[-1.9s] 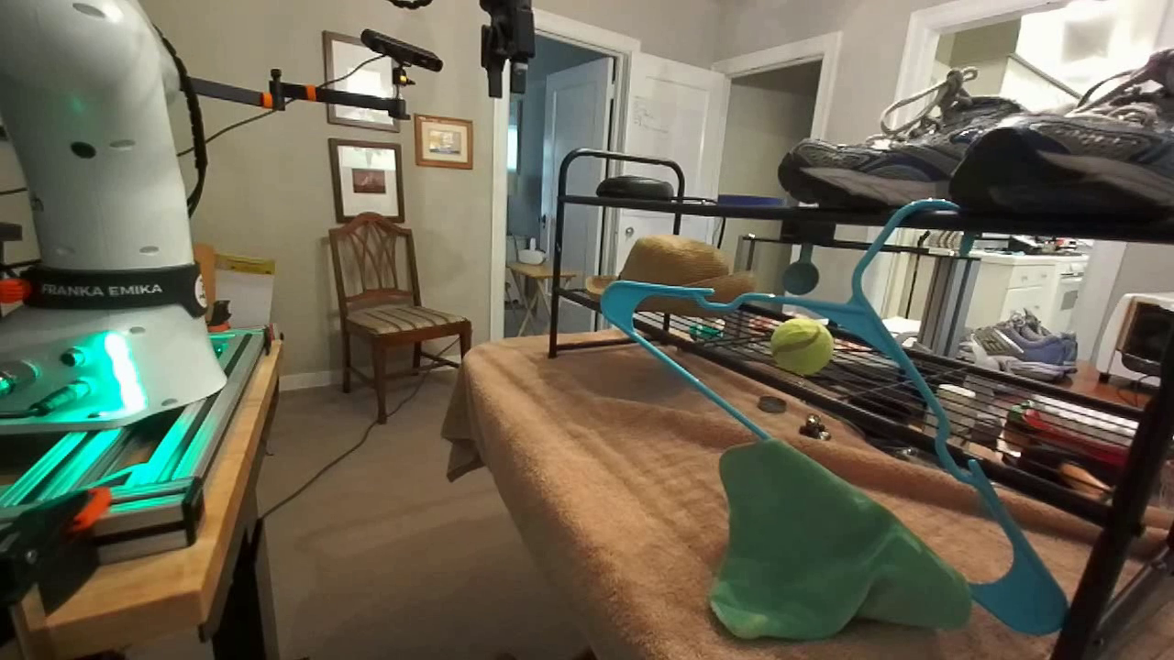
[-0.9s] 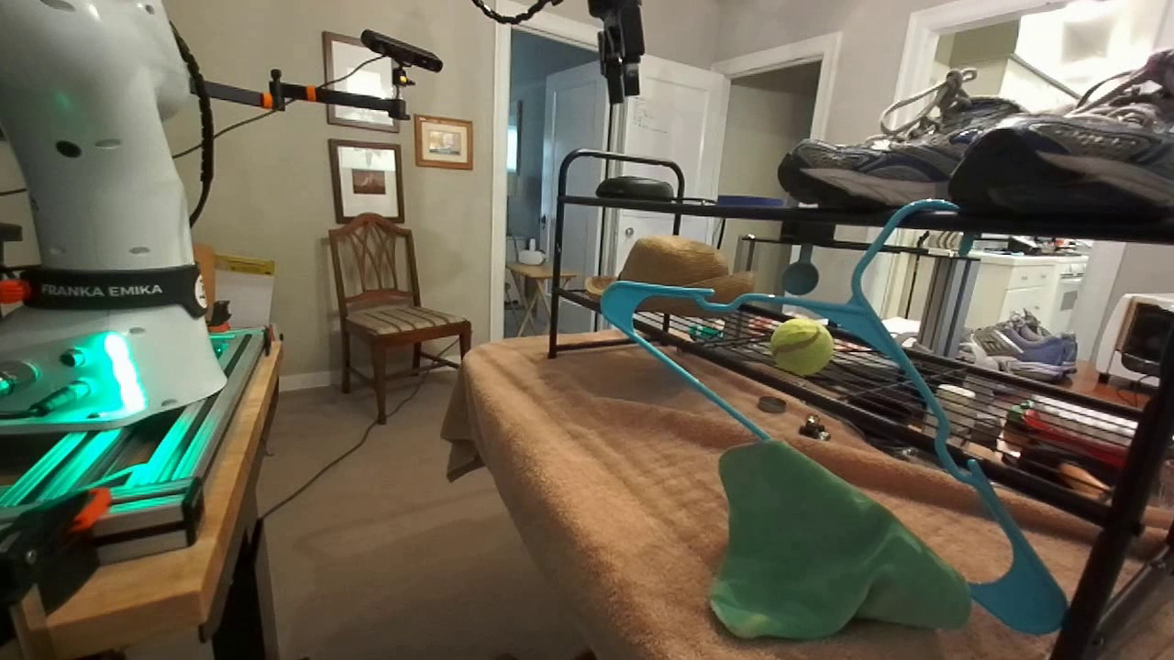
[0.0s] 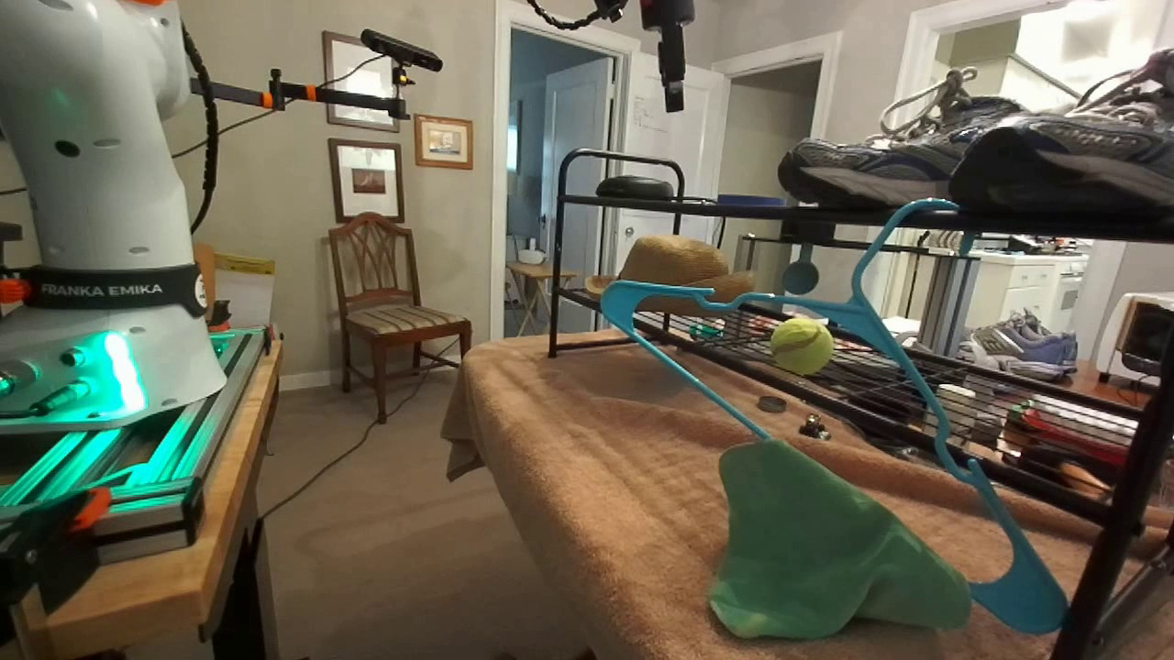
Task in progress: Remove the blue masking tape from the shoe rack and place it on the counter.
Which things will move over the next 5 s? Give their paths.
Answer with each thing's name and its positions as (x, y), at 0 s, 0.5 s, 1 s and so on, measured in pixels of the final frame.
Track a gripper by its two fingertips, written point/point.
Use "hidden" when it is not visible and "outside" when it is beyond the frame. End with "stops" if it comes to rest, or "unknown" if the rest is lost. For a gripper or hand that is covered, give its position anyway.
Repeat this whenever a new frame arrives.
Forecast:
blue masking tape roll: (748, 202) (748, 202) (748, 202) (748, 202) (748, 202) (748, 202) (748, 198) (740, 167) (706, 121) (675, 119) (631, 162)
gripper: (678, 111)/(674, 113) (691, 129)/(688, 130) (717, 155)/(717, 156) (730, 168)/(734, 171) (739, 189)/(744, 191) (744, 203)/(747, 204) (748, 205)/(749, 204) (742, 169)/(743, 168) (701, 119)/(703, 119) (660, 118)/(666, 118) (588, 165)/(601, 165)

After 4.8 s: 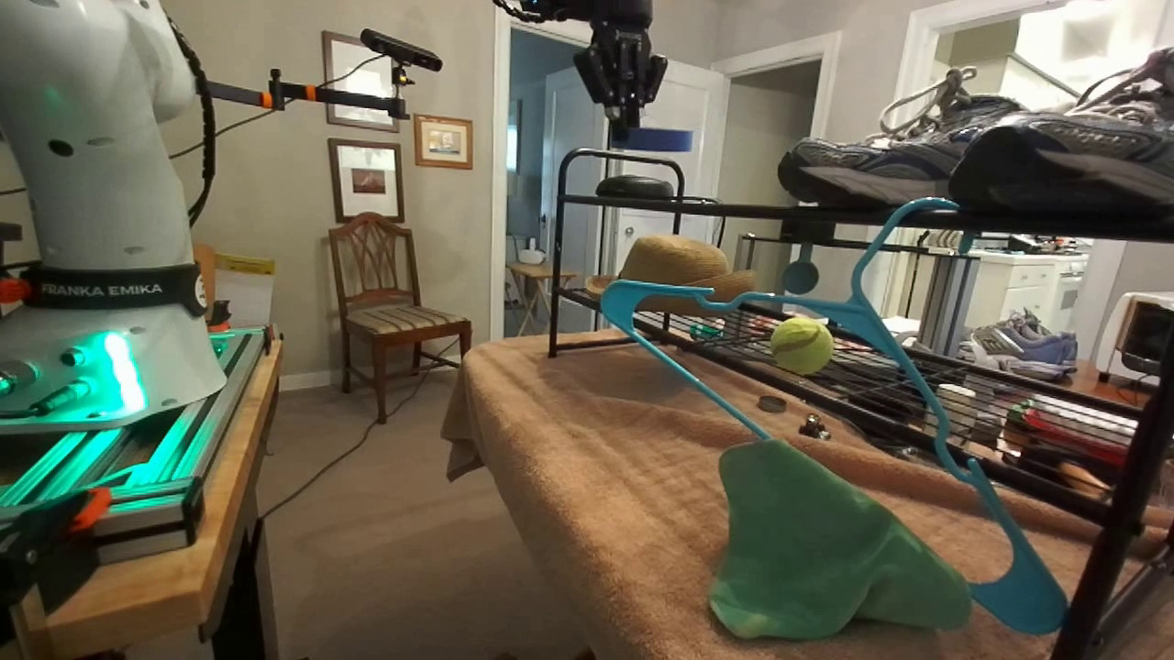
blue masking tape roll: (651, 139) (606, 195) (634, 230) (628, 274) (630, 312) (632, 349) (628, 379) (617, 397) (620, 409) (627, 427) (627, 427)
gripper: (623, 140)/(633, 140) (555, 195)/(572, 195) (588, 238)/(604, 235) (590, 279)/(603, 278) (587, 326)/(600, 324) (602, 365)/(611, 362) (605, 387)/(613, 383) (597, 403)/(604, 399) (601, 417)/(607, 413) (612, 423)/(620, 416) (615, 398)/(634, 378)

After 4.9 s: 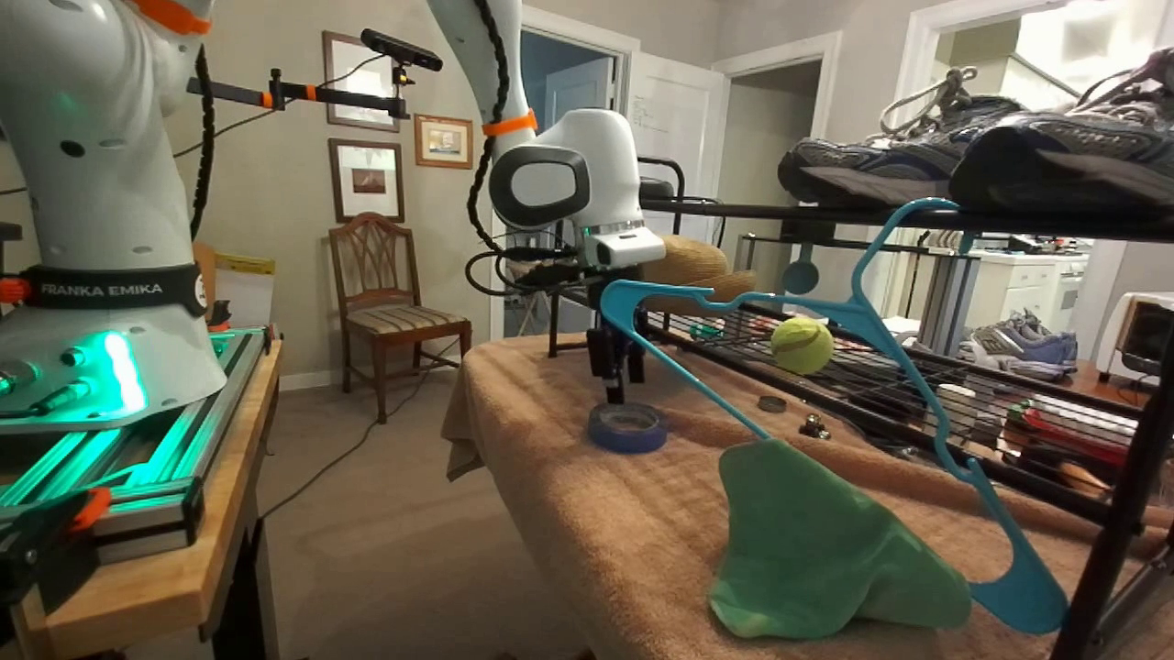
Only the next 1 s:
gripper: (617, 402)/(635, 383) (612, 361)/(630, 339) (569, 321)/(584, 304)

